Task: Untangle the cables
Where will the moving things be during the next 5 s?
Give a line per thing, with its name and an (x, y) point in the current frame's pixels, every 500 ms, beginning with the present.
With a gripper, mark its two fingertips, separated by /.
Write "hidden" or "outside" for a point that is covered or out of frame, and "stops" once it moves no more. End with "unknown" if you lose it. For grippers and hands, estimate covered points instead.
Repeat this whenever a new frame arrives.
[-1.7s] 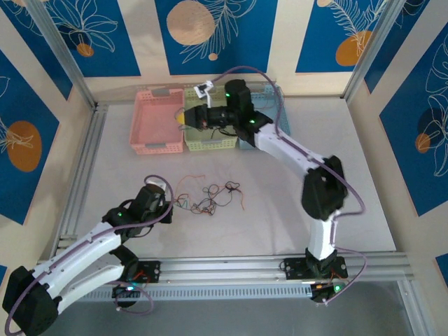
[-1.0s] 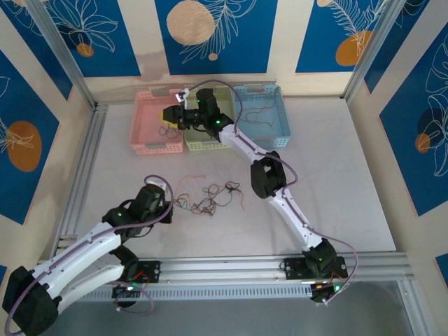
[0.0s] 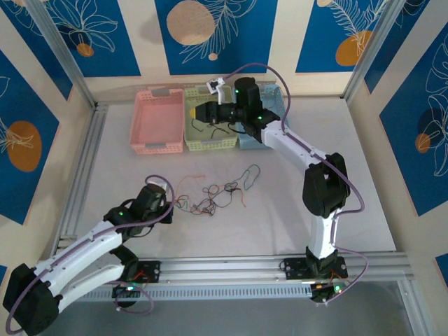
dark green cable: (248, 176) (249, 179) (249, 181) (247, 180) (229, 158) (204, 142) (176, 133) (162, 129) (157, 129) (151, 129) (151, 129)
robot's right gripper: (190, 113)/(191, 113) (217, 132)/(225, 132) (237, 173)/(249, 178) (236, 173)/(245, 178) (235, 166)/(235, 166) (192, 112)/(192, 112) (160, 107)/(161, 107) (162, 113)/(172, 113) (206, 129)/(216, 127) (224, 175)/(233, 176) (218, 180)/(228, 182)

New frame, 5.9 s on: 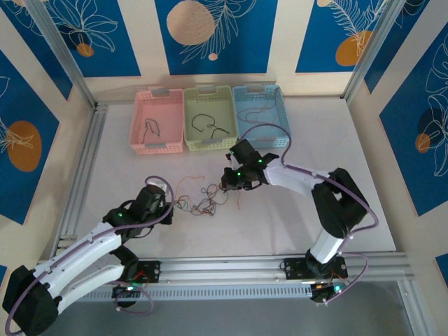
small knotted green cable: (183, 203) (219, 189) (229, 184) (229, 184) (226, 183) (207, 178) (180, 179) (195, 196) (206, 204) stops
long orange-red cable: (201, 195) (223, 178) (234, 175) (234, 175) (233, 175) (220, 175) (196, 180) (167, 177) (143, 173) (122, 172) (136, 175)
long black cable: (216, 197) (249, 174) (257, 178) (257, 178) (257, 178) (259, 181) (268, 189) (275, 194) (281, 200) (286, 206) (289, 209)
tangled black cable: (208, 202) (244, 178) (248, 176) (248, 176) (247, 176) (245, 179) (246, 190) (252, 194) (258, 200) (265, 210) (269, 214)
small coiled black cable: (225, 186) (250, 172) (260, 174) (260, 174) (260, 175) (259, 178) (258, 191) (266, 194) (272, 198) (276, 205) (277, 208)
robot's left gripper: (170, 208)/(170, 208) (164, 207)/(175, 207) (179, 190)/(194, 191) (200, 173)/(215, 174) (208, 170)/(209, 170) (170, 149)/(171, 149) (122, 159)/(123, 159) (98, 153)/(99, 153) (64, 144)/(65, 144) (25, 133)/(26, 132) (139, 113)/(140, 113)
robot's right gripper: (224, 184)/(224, 184) (260, 161)/(261, 161) (264, 181)/(264, 181) (264, 180)/(264, 180) (264, 180)/(264, 180) (269, 180)/(269, 180) (306, 184)/(306, 184) (318, 190)/(318, 190) (323, 196)/(324, 196) (329, 200)/(329, 201) (320, 194)/(322, 198)

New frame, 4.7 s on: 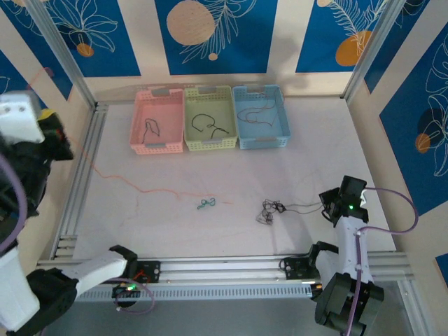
long orange-red cable: (114, 171) (150, 178) (187, 174) (192, 175) (192, 175) (217, 148) (254, 110) (256, 115) (258, 120) stops
robot's left gripper: (52, 110)/(53, 110) (157, 120)/(157, 120) (171, 115)/(171, 115) (180, 120)/(181, 120) (180, 120)/(180, 120) (166, 127)/(180, 130) (149, 179)/(171, 184) (151, 191)/(172, 196) stops
robot's right gripper: (329, 201)/(329, 201) (310, 181)/(317, 192) (275, 170)/(286, 174) (215, 197)/(222, 181) (191, 192)/(194, 176) (208, 157)/(208, 157) (257, 38)/(258, 37) (261, 58)/(261, 58) (261, 101)/(261, 101) (253, 92)/(268, 96) (265, 123)/(280, 127)

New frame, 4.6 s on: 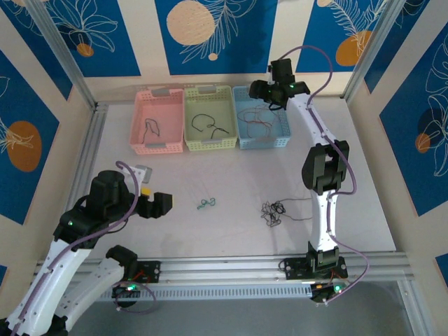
long black cable: (290, 210) (290, 210) (290, 210) (280, 207) (268, 204) (256, 200) (256, 200) (257, 199) (257, 199) (256, 199) (251, 192)
tangled black cable: (270, 215) (270, 215) (270, 215) (263, 214) (253, 212) (244, 210) (245, 211) (246, 212) (246, 212) (246, 212) (235, 202)
small coiled black cable: (277, 208) (277, 208) (277, 208) (268, 206) (256, 204) (244, 202) (245, 202) (245, 202) (245, 202) (245, 202) (243, 194)
robot's left gripper: (151, 191)/(172, 196) (151, 191)/(172, 196) (152, 191)/(173, 196) (154, 191)/(173, 197) (159, 190)/(177, 193) (197, 196)/(215, 201) (227, 197)/(240, 202) (227, 207)/(235, 211) (225, 205)/(238, 212) (230, 207)/(236, 211) (226, 203)/(226, 203)
robot's right gripper: (254, 92)/(270, 95) (268, 144)/(282, 148) (269, 200)/(282, 207) (237, 196)/(241, 196) (252, 187)/(263, 188) (278, 185)/(289, 190) (277, 185)/(279, 186) stops

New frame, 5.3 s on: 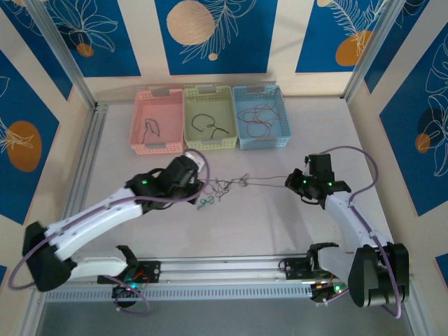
long black cable: (245, 183) (249, 182) (252, 181) (224, 192) (237, 184) (226, 184) (211, 178) (227, 200) (244, 208) (241, 193) (237, 195)
tangled black cable: (220, 188) (235, 191) (251, 195) (216, 214) (241, 198) (222, 197) (186, 181) (205, 215) (229, 246) (224, 246) (225, 246)
small coiled black cable: (242, 181) (247, 185) (253, 189) (215, 207) (239, 191) (219, 191) (187, 177) (182, 199) (190, 220) stops
robot's left gripper: (197, 184)/(197, 184) (130, 174)/(131, 175) (179, 180)/(193, 188) (209, 175)/(224, 186) (221, 171)/(236, 181) (224, 162)/(234, 167) (192, 147)/(200, 148) (161, 147)/(169, 147) (169, 153)/(179, 153) (186, 175)/(202, 180) (214, 144)/(229, 158)
robot's right gripper: (289, 181)/(289, 181) (305, 187)/(305, 187) (255, 159)/(255, 159) (234, 157)/(234, 157) (231, 161)/(231, 161) (229, 165)/(229, 165) (242, 181)/(242, 181) (256, 190)/(256, 189) (251, 166)/(251, 166) (254, 147)/(254, 147) (237, 155)/(237, 155)

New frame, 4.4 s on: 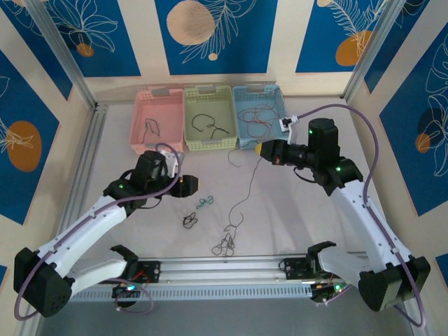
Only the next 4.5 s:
long black cable: (242, 193) (238, 195) (235, 196) (231, 196) (226, 189) (219, 186) (215, 184) (194, 162) (176, 187) (204, 138)
tangled black cable: (224, 246) (225, 246) (226, 247) (226, 247) (226, 247) (226, 244) (221, 235) (220, 177) (230, 171) (232, 172)
robot's left gripper: (183, 180)/(197, 182) (210, 136)/(226, 149) (216, 153)/(228, 167) (224, 153)/(224, 154) (214, 137)/(214, 137) (206, 129)/(206, 129) (204, 138)/(204, 138) (177, 135)/(177, 136) (165, 138)/(165, 138) (206, 106)/(207, 106)
robot's right gripper: (256, 148)/(257, 148) (237, 155)/(237, 155) (234, 158)/(234, 158) (232, 161)/(233, 161) (231, 162)/(233, 161) (216, 163)/(224, 157) (207, 154)/(216, 149) (215, 153)/(220, 152) (229, 152)/(233, 152) (243, 153)/(251, 153)

